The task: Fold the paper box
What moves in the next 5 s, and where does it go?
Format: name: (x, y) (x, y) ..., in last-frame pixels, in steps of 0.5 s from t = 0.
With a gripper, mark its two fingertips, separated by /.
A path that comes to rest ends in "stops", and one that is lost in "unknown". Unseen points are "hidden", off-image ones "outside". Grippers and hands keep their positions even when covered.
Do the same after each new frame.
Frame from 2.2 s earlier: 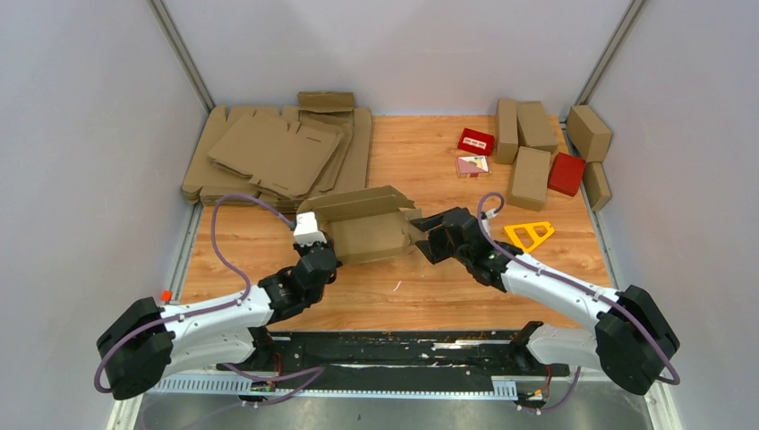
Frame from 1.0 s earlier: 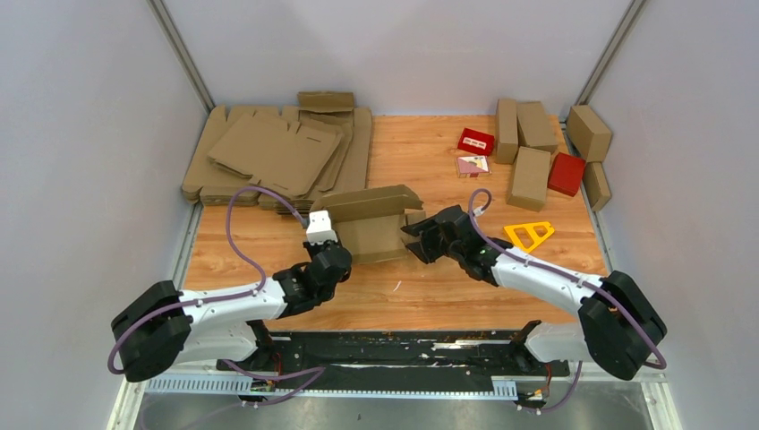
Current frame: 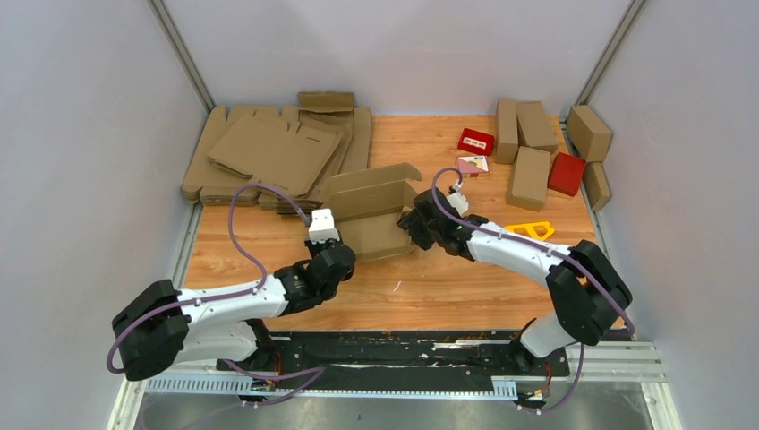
brown cardboard box: (371, 213) (375, 203) (375, 212) (374, 215) (376, 220) (386, 227) (394, 234) (397, 235) stops
robot's left gripper: (336, 238)/(336, 238) (340, 236)/(340, 236) (340, 239)/(340, 239) (341, 239)/(341, 239) (339, 241)/(339, 241) (345, 244)/(345, 244) (352, 254)/(352, 254) (358, 257)/(358, 257) (358, 256)/(358, 256) (352, 256)/(352, 256) (349, 259)/(349, 259)
robot's right gripper: (400, 223)/(410, 233) (402, 221)/(421, 224) (410, 221)/(431, 222) (406, 229)/(430, 228) (425, 235)/(445, 233) (437, 238)/(453, 236) (433, 260)/(465, 254) (429, 268)/(457, 268) (439, 263)/(451, 264) (451, 267)/(456, 268) (444, 266)/(446, 266)

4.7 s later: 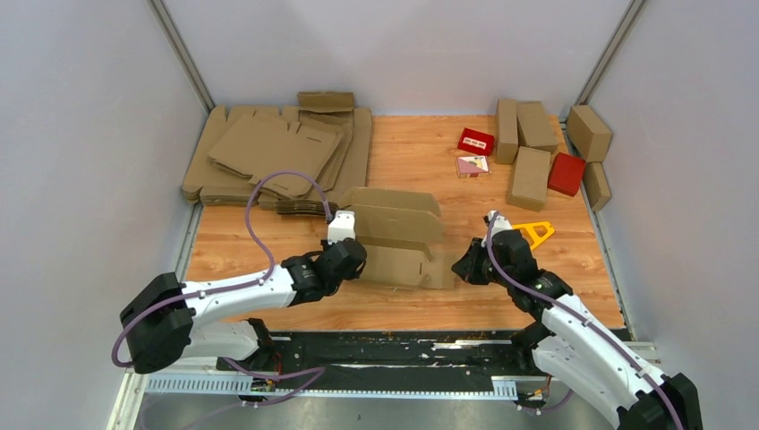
robot's right gripper: (453, 267)/(455, 267) (437, 265)/(439, 265) (430, 266)/(435, 266) (457, 260)/(467, 261) (449, 273)/(457, 274) (433, 273)/(440, 273) (428, 275)/(434, 274) (421, 274)/(429, 274) (414, 268)/(428, 267) (425, 263)/(433, 263) (429, 257)/(432, 257)

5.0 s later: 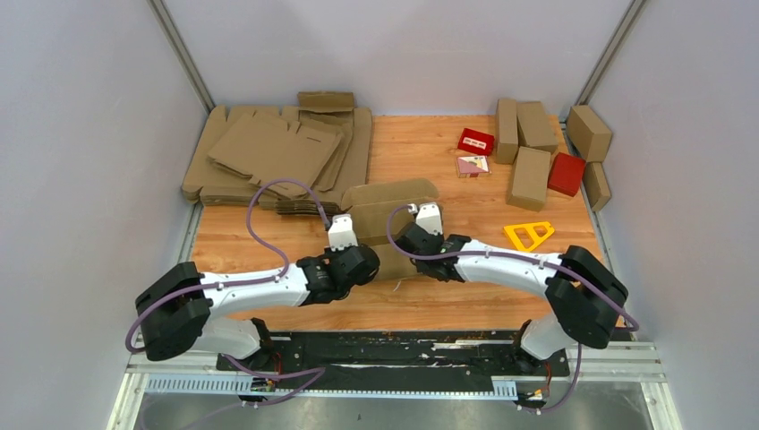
brown cardboard box: (391, 228) (394, 230) (395, 232) (395, 234) (395, 234) (394, 234) (390, 237) (386, 244) (385, 245) (385, 246) (391, 238)
robot's left gripper: (357, 260)/(357, 260) (360, 261)/(362, 261) (353, 261)/(366, 261) (344, 248)/(367, 248) (336, 236)/(360, 236) (339, 215)/(359, 215) (352, 215)/(352, 215) stops
robot's right gripper: (429, 258)/(432, 257) (431, 259)/(440, 257) (428, 262)/(443, 258) (429, 269)/(443, 266) (429, 269)/(440, 266) (428, 270)/(440, 266) (426, 271)/(440, 266) (421, 232)/(451, 226) (429, 227)/(447, 225) (425, 235)/(434, 234) (428, 223)/(429, 223)

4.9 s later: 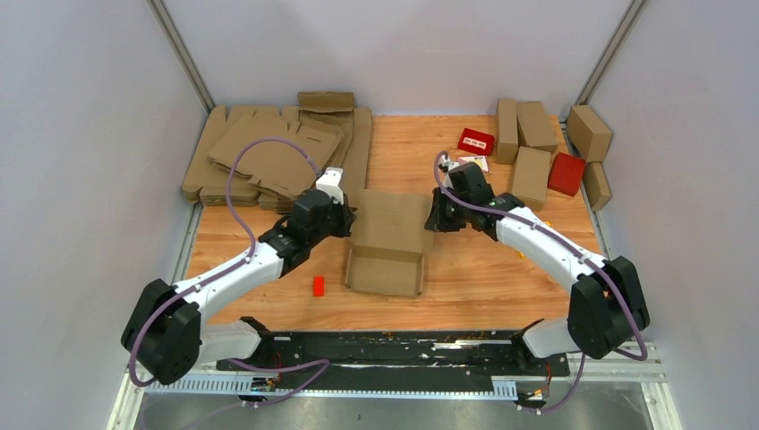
brown cardboard box: (389, 241) (404, 211) (413, 197) (416, 205) (420, 212) (421, 215) (423, 222) (422, 230) (421, 237) (422, 240) (423, 244)
robot's left gripper: (355, 216)/(355, 216) (367, 190)/(367, 190) (377, 185)/(377, 185) (384, 203)/(384, 203) (390, 202)/(390, 202) (388, 206)/(388, 206) (391, 216)/(392, 216) (382, 224)/(399, 231) (370, 215)/(392, 233) (391, 205)/(407, 224) (404, 224)/(405, 225)
robot's right gripper: (427, 226)/(428, 226) (443, 191)/(444, 191) (447, 178)/(449, 178) (450, 195)/(451, 195) (453, 199)/(454, 199) (452, 201)/(454, 201) (453, 209)/(455, 209) (451, 219)/(452, 219) (446, 220)/(447, 220) (443, 220)/(445, 219) (438, 222)/(448, 220)

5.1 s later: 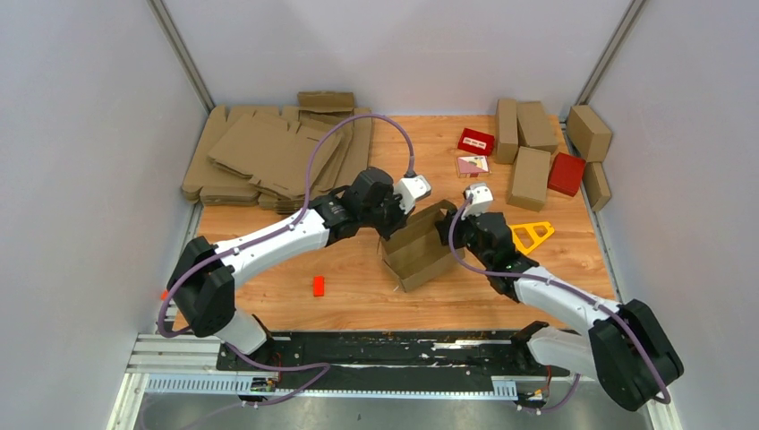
robot's left gripper: (406, 225)/(406, 225) (409, 228)/(409, 228) (412, 232)/(412, 232) (417, 245)/(417, 245) (418, 256)/(418, 257) (417, 266)/(419, 269) (415, 265)/(422, 277) (414, 237)/(422, 248) (400, 237)/(403, 240) (400, 236)/(406, 244) (403, 238)/(409, 245)
robot's right gripper: (436, 222)/(450, 219) (438, 240)/(465, 235) (441, 267)/(448, 265) (437, 281)/(439, 281) (431, 270)/(433, 270) (444, 270)/(446, 269) (451, 274)/(454, 274) (442, 275)/(446, 276) (436, 279)/(438, 279) (430, 274)/(432, 275) (427, 268)/(428, 268)

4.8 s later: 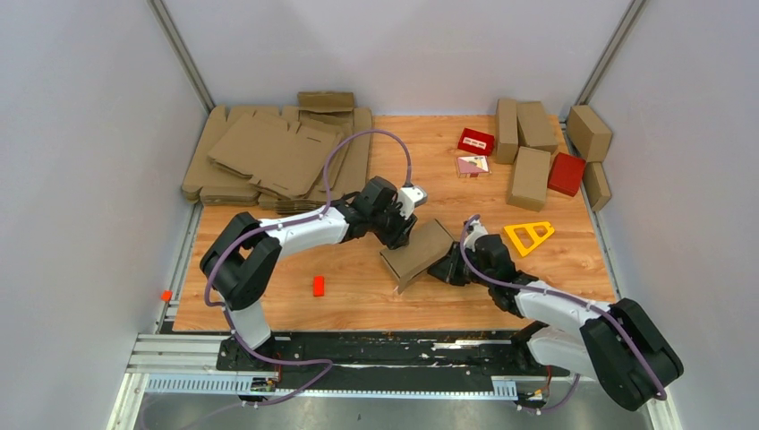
brown cardboard box: (419, 253) (418, 253) (421, 255) (423, 255) (423, 255) (426, 256) (422, 261) (418, 264) (418, 265) (416, 270) (406, 285)
robot's left gripper: (402, 237)/(408, 245) (404, 238)/(409, 245) (403, 238)/(409, 245) (396, 231)/(406, 242) (385, 232)/(399, 247) (386, 241)/(399, 255) (385, 236)/(398, 251) (366, 232)/(384, 248) (356, 254)/(374, 266) (357, 261)/(375, 272) (362, 268)/(378, 276)
robot's right gripper: (427, 270)/(429, 270) (425, 266)/(426, 266) (436, 262)/(440, 262) (451, 259)/(475, 259) (449, 236)/(479, 237) (439, 243)/(458, 242) (442, 262)/(457, 262) (439, 269)/(455, 269) (442, 247)/(467, 248) (437, 255)/(454, 256) (430, 282)/(446, 282)

